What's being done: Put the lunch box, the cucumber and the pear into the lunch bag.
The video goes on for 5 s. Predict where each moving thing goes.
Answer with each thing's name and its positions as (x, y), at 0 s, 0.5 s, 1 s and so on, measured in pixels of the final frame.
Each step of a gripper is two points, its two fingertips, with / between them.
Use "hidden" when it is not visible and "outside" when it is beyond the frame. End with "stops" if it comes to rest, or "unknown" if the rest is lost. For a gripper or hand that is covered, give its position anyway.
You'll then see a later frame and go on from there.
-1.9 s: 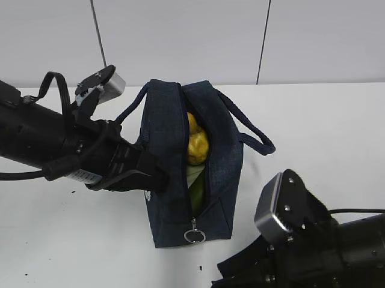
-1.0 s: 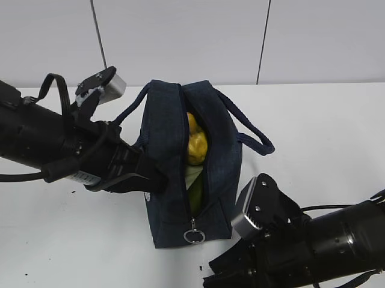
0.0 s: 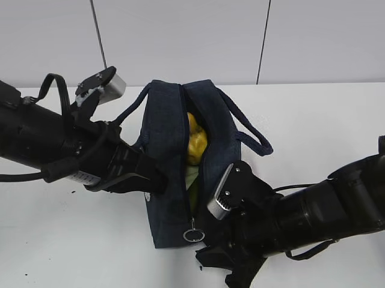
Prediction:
navy lunch bag: (189, 163) (189, 163) (189, 163) (189, 164) (190, 165) (189, 167) (188, 169) (187, 172) (186, 171) (188, 175) (191, 186)
robot's left gripper: (164, 185)/(165, 185) (164, 185)/(165, 185) (164, 185)/(165, 185) (162, 185)/(167, 186) (154, 187)/(170, 190) (152, 191)/(171, 196) (151, 199)/(169, 206) (154, 197)/(172, 201) (159, 196)/(160, 196) (156, 214)/(156, 214) (139, 191)/(150, 195)
robot's right gripper: (200, 262)/(206, 247) (186, 248)/(189, 238) (186, 243)/(186, 242) (180, 254)/(181, 254) (183, 236)/(183, 235) (189, 213)/(189, 213) (194, 192)/(194, 192) (190, 206)/(191, 206) (193, 189)/(193, 189) (200, 193)/(200, 193) (195, 215)/(195, 214)

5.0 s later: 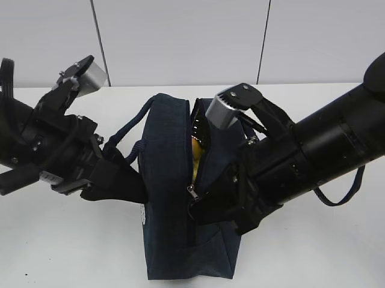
robot's left gripper: (139, 191)/(150, 195) (144, 191)/(160, 193) (140, 215)/(159, 216) (142, 189)/(163, 186) (154, 194)/(160, 195) (155, 191)/(156, 191) (152, 194)/(152, 194) (153, 192)/(153, 192) (150, 195)/(151, 195) (141, 196)/(159, 201) (162, 212)/(183, 224)
robot's right gripper: (195, 215)/(195, 214) (191, 218)/(191, 218) (190, 217)/(190, 217) (190, 216)/(190, 216) (189, 218)/(189, 218) (190, 215)/(191, 214) (202, 203)/(202, 202) (195, 167)/(195, 166) (191, 156)/(191, 155) (190, 154)/(191, 154) (187, 149)/(187, 149)

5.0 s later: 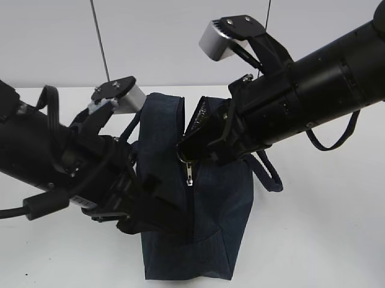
navy lunch bag: (193, 186) (195, 192) (187, 196) (183, 196) (177, 194) (174, 194) (176, 194) (179, 194) (174, 195) stops
robot's left gripper: (161, 210)/(182, 222) (170, 242)/(172, 243) (152, 249)/(153, 250) (146, 249)/(147, 251) (128, 245)/(129, 246) (125, 246)/(126, 247) (123, 245)/(137, 255) (134, 168)/(153, 175) (144, 118)/(167, 122) (140, 101)/(162, 99) (148, 111)/(167, 108)
robot's right gripper: (187, 149)/(187, 149) (187, 149)/(187, 149) (191, 123)/(191, 123) (204, 94)/(204, 94) (187, 78)/(188, 77) (202, 87)/(203, 87) (199, 88)/(199, 88) (199, 89)/(199, 89) stops

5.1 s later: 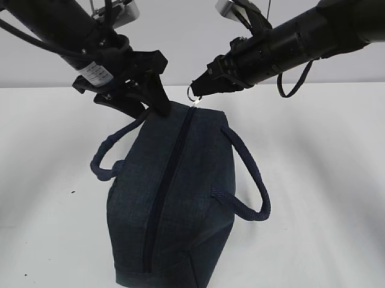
navy lunch bag: (173, 195) (169, 194) (170, 194) (163, 191) (161, 185) (164, 177) (167, 173) (168, 171) (162, 171) stops
robot's left gripper: (149, 115)/(168, 111) (159, 118)/(161, 118) (164, 116)/(166, 116) (158, 111)/(160, 111) (158, 104)/(160, 104) (168, 93)/(170, 92) (173, 87)/(175, 87) (168, 76)/(184, 70) (136, 89)/(153, 92) (80, 64)/(103, 70) (3, 23)/(32, 27)
robot's right gripper: (196, 90)/(197, 90) (197, 90)/(197, 90) (201, 106)/(201, 106) (194, 98)/(194, 98) (196, 100)/(196, 100) (204, 111)/(204, 111) (208, 103)/(208, 103) (201, 93)/(213, 97) (226, 88)/(239, 86) (282, 70)/(301, 64) (340, 47)/(365, 40)

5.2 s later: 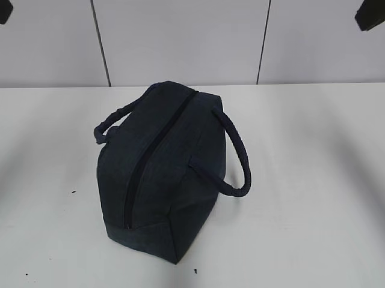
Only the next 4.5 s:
robot's left gripper: outside/(6, 17) outside stops
robot's right gripper: (360, 25)/outside outside stops

